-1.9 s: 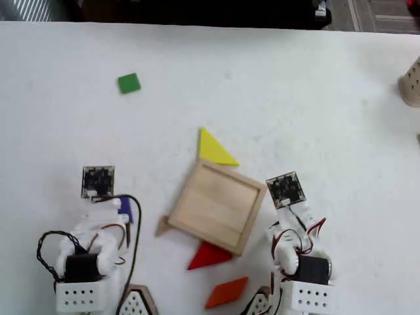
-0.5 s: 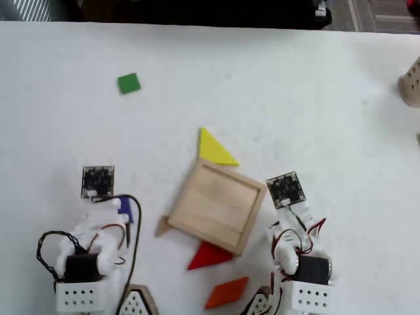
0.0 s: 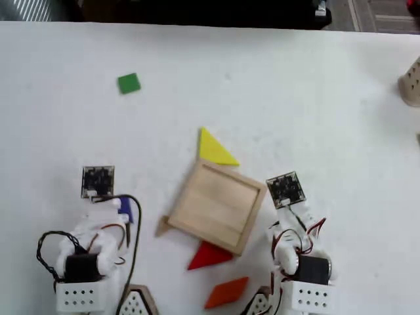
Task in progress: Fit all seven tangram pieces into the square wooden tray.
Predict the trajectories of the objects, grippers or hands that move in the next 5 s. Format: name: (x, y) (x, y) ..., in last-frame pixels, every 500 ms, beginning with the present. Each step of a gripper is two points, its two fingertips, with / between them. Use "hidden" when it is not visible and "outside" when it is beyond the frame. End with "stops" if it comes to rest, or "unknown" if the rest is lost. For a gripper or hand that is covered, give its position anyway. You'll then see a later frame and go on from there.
left gripper: (107, 215)/(112, 215) (107, 215)/(112, 215) (97, 193)/(111, 192) (87, 171)/(110, 169) (76, 145)/(87, 144) (80, 116)/(87, 115) (92, 94)/(99, 93) (103, 89)/(109, 88) (113, 87)/(118, 86) (123, 85)/(128, 85) (125, 77)/(130, 77)

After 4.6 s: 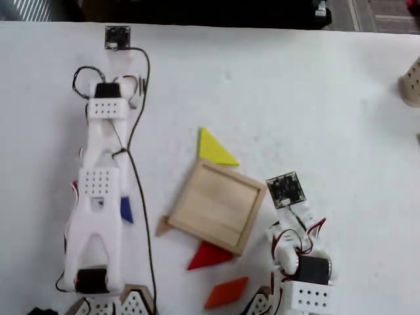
green square piece: hidden hidden (131, 91) hidden (123, 119) (123, 125) (121, 135) hidden (121, 135) stops
left gripper: (125, 85)/(130, 85) (125, 75)/(130, 75) (125, 66)/(131, 66) (125, 85)/(130, 85) (122, 108)/(127, 108) (119, 125)/(124, 125) (117, 135)/(122, 136) (113, 150)/(118, 151) (109, 163)/(114, 163) stops
right gripper: (283, 222)/(273, 226) (283, 222)/(273, 226) (283, 222)/(273, 226) (283, 222)/(273, 226) (283, 222)/(273, 226) (283, 222)/(273, 226) (283, 222)/(273, 226) (283, 222)/(273, 226) (283, 221)/(272, 226) (279, 219)/(268, 224) (283, 213)/(272, 217)

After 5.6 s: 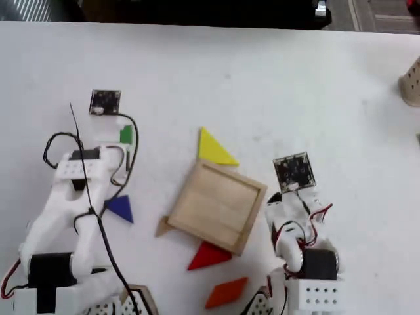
square wooden tray: (217, 206) (219, 208) (223, 209) (232, 210) (234, 207) (265, 198) stops
red triangle piece: (213, 247) (213, 247) (213, 247) (213, 247) (213, 247) (213, 247) (213, 247) (213, 247) (213, 247) (213, 247) (204, 236)
orange parallelogram piece: (226, 293) (226, 293) (226, 293) (226, 293) (226, 293) (226, 293) (226, 293) (226, 293) (226, 293) (226, 293) (214, 265)
left gripper: (108, 163)/(114, 163) (108, 163)/(114, 163) (108, 163)/(114, 164) (109, 165)/(114, 165) (109, 165)/(114, 165) (109, 164)/(114, 165) (108, 163)/(114, 164) (106, 164)/(111, 164) (96, 164)/(101, 164) (85, 165)/(91, 163) (85, 165)/(91, 163)
right gripper: (289, 191)/(276, 194) (279, 196)/(267, 198) (281, 195)/(267, 196) (301, 186)/(282, 184) (285, 184)/(266, 182) (316, 176)/(299, 172) (295, 188)/(279, 190) (238, 241)/(230, 251) (231, 269)/(230, 267) (224, 297)/(230, 284) (219, 266)/(221, 266)

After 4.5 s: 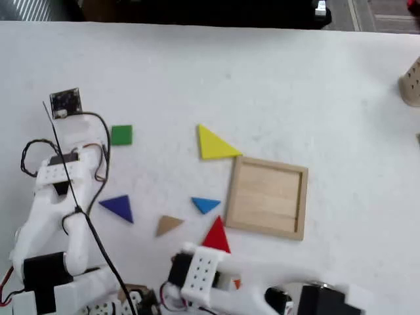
red triangle piece: (213, 247) (204, 236) (196, 226) (193, 223) stops
orange parallelogram piece: (226, 293) (214, 265) (204, 241) (206, 234) stops
light blue triangle piece: (205, 204) (200, 199) (195, 195) stops
left gripper: (85, 165)/(91, 163) (85, 165)/(91, 163) (85, 165)/(91, 163) (86, 164)/(92, 162) (95, 155)/(104, 154) (97, 151)/(108, 150) (115, 160)/(130, 161) (114, 190)/(131, 192) (108, 196)/(122, 197) (104, 200)/(143, 195) (106, 205)/(155, 199)
right gripper: (224, 297)/(230, 284) (219, 266)/(221, 266) (218, 234)/(216, 245) (238, 204)/(227, 214) (271, 193)/(258, 200) (301, 203)/(286, 207) (313, 209)/(297, 211) stops

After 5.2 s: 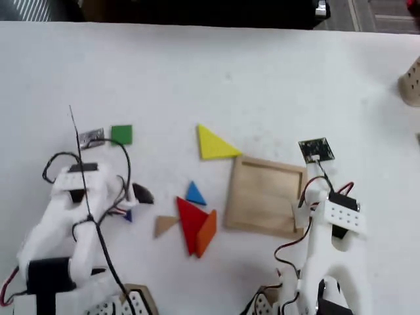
dark blue triangle piece: (119, 207) (120, 204) (124, 205) (128, 205) (133, 206) (133, 206) (133, 207) (135, 203) (147, 187) hidden hidden
left gripper: (108, 207)/(154, 202) (110, 203)/(141, 198) (114, 202)/(143, 200) (119, 201)/(145, 202) (124, 200)/(147, 204) (124, 200)/(145, 204) (124, 200)/(142, 204) (127, 197)/(143, 200) (140, 181)/(156, 185) (171, 168)/(186, 175) (216, 166)/(229, 176)
right gripper: (312, 209)/(297, 213) (312, 209)/(297, 213) (312, 209)/(297, 213) (312, 209)/(297, 213) (312, 209)/(297, 213) (312, 209)/(297, 213) (312, 209)/(297, 213) (312, 209)/(297, 213) (312, 209)/(297, 213) (323, 217)/(307, 218) (338, 227)/(322, 226)

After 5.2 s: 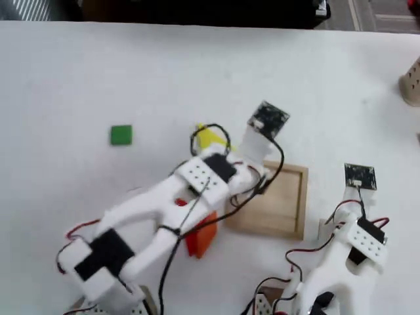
dark blue triangle piece: hidden hidden hidden hidden (254, 192) (257, 196) (263, 207) (266, 211) (271, 214) (283, 219) (294, 224)
left gripper: (235, 179)/(247, 190) (241, 185)/(260, 204) (242, 187)/(260, 205) (240, 186)/(252, 198) (237, 185)/(243, 190) (242, 187)/(246, 190) (249, 197)/(253, 200) (245, 200)/(248, 204) (253, 207)/(257, 211) (271, 218)/(274, 222) (279, 223)/(283, 227)

